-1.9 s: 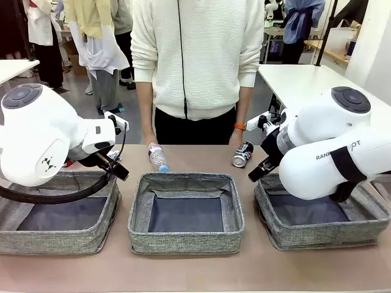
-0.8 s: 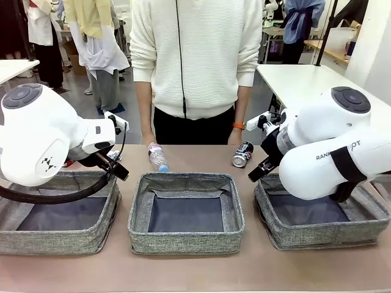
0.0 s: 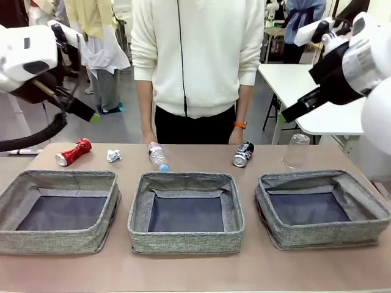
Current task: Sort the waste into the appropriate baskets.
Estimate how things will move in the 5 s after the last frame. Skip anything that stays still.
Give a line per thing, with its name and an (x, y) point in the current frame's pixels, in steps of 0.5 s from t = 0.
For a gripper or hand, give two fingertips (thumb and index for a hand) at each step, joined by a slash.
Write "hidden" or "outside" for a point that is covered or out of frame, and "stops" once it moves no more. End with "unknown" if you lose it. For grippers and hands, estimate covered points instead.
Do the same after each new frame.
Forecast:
hand on the left: (155, 148)/(150, 154) (155, 148)/(150, 154) (155, 148)/(150, 154) (155, 146)/(149, 152) (141, 133)/(129, 142) (134, 127)/(120, 138) (135, 127)/(120, 138) stops
robot's left gripper: (92, 118)/(67, 102) (78, 136)/(66, 132) outside outside outside outside outside (61, 118)/(40, 121) (110, 162)/(86, 155) (113, 162)/(89, 156) (131, 154)/(108, 157)
robot's right gripper: (309, 100)/(281, 116) (317, 121)/(292, 119) outside outside outside stops

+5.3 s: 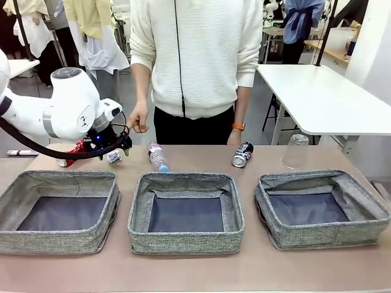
crumpled white paper: (114, 156) (114, 156) (114, 156) (114, 157) (115, 157) (117, 157) (109, 153) (91, 152) (84, 151) (115, 131) (166, 100)
hand on the left: (136, 129)/(123, 139) (136, 129)/(123, 139) (137, 129)/(124, 139) (137, 129)/(125, 140) (137, 129)/(124, 140) (138, 129)/(125, 139) (141, 127)/(128, 138) (147, 136)/(138, 144) (146, 146)/(140, 152) (143, 148)/(138, 154) (142, 148)/(138, 154)
hand on the right: (228, 148)/(232, 154) (228, 148)/(232, 154) (229, 148)/(232, 154) (229, 148)/(232, 154) (229, 148)/(232, 154) (229, 149)/(233, 155) (234, 149)/(237, 155) (236, 149)/(239, 155) (226, 148)/(229, 154) (220, 147)/(224, 153) (220, 147)/(224, 153)
robot's left gripper: (127, 154)/(103, 157) (126, 155)/(102, 158) (127, 157)/(105, 160) (122, 159)/(107, 161) (114, 159)/(112, 160) (115, 160)/(113, 160) (111, 159)/(109, 159) (78, 144)/(75, 144) (73, 158)/(71, 158) (85, 144)/(82, 144) (169, 92)/(166, 92)

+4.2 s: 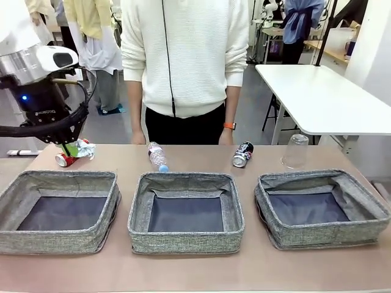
crumpled white paper: (84, 150) (135, 119) (186, 88) (210, 66) (192, 65) (193, 66) (193, 66) (193, 66) (193, 66) (188, 69) (146, 99)
hand on the left: (144, 148)/(139, 154) (143, 148)/(138, 154) (142, 147)/(137, 154) (141, 147)/(137, 154) (141, 147)/(137, 154) (141, 146)/(136, 152) (143, 145)/(137, 151) (126, 129)/(117, 132) (103, 137)/(87, 147) (95, 140)/(75, 154) (95, 137)/(75, 151)
hand on the right: (220, 148)/(224, 154) (220, 147)/(224, 153) (219, 146)/(224, 152) (219, 146)/(223, 152) (218, 145)/(222, 151) (218, 146)/(222, 152) (219, 148)/(222, 154) (228, 149)/(232, 155) (233, 150)/(236, 156) (236, 150)/(239, 156) (236, 149)/(239, 156)
robot's left gripper: (73, 153)/(71, 153) (111, 121)/(108, 121) (196, 81)/(193, 81) (204, 63)/(201, 64) (183, 64)/(180, 64) (185, 63)/(182, 64) (185, 63)/(181, 63) (185, 63)/(181, 64) (185, 63)/(181, 64) (185, 63)/(181, 64) (137, 94)/(134, 94)

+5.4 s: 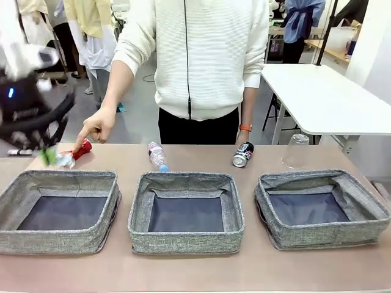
crumpled white paper: (62, 161) (66, 181) (70, 202) (74, 222) (65, 224) stops
hand on the left: (95, 137)/(75, 151) (96, 138)/(77, 152) (97, 139)/(79, 153) (97, 140)/(81, 154) (131, 138)/(124, 148) (144, 145)/(137, 150) (143, 147)/(138, 153) (147, 148)/(143, 154) (153, 148)/(148, 154) stops
hand on the right: (236, 149)/(239, 155) (233, 149)/(236, 155) (230, 148)/(234, 154) (227, 148)/(231, 154) (219, 147)/(223, 153) (217, 147)/(221, 153) (218, 147)/(223, 153) (223, 146)/(228, 152) (228, 136)/(233, 144) (231, 124)/(237, 136) (232, 124)/(240, 137)
robot's left gripper: (57, 156)/(54, 156) (45, 193)/(42, 195) (63, 178)/(29, 193) (62, 175)/(30, 190) (63, 120)/(42, 150) outside outside stops

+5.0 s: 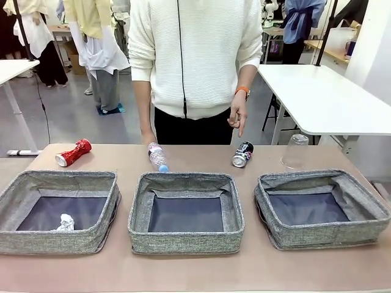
black soda can: (243, 154) (243, 154) (243, 154) (243, 154) (243, 154) (242, 155) (242, 155) (242, 155) (240, 155) (249, 157) (264, 157)
hand on the right: (232, 124)/(240, 137) (232, 125)/(241, 137) (232, 123)/(241, 136) (231, 123)/(241, 136) (230, 123)/(240, 136) (229, 122)/(239, 136) (229, 122)/(238, 136) (229, 121)/(238, 135) (228, 121)/(237, 135) (227, 128)/(234, 139) (225, 144)/(230, 147)
robot's right gripper: outside (314, 151)/(293, 135) (292, 158)/(268, 145) (291, 169)/(263, 155) (259, 159)/(236, 148) (253, 164)/(232, 153) (252, 164)/(233, 154) (247, 164)/(233, 157) (246, 164)/(234, 157) (243, 161)/(229, 154) (280, 172)/(259, 166)

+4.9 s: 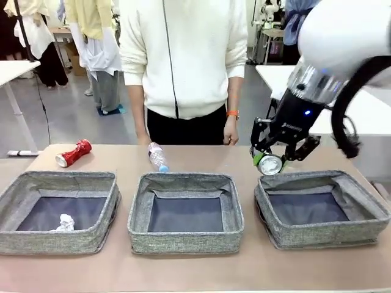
black soda can: (269, 161) (244, 141) (219, 122) (190, 77) (192, 47) (194, 37) (194, 37) (194, 37) (194, 37) (194, 37) (206, 48)
hand on the right: (225, 143)/(231, 146) (223, 144)/(228, 148) (220, 145)/(225, 150) (220, 146)/(224, 152) (224, 148)/(228, 154) (230, 149)/(233, 156) (230, 148)/(234, 155) (234, 142)/(242, 150) (251, 135)/(263, 145) (267, 128)/(284, 141) (270, 127)/(292, 140)
robot's right gripper: (275, 170)/(255, 162) (284, 176)/(263, 169) (245, 147)/(217, 140) (200, 89)/(166, 80) (207, 58)/(173, 49) (209, 54)/(174, 45) stops

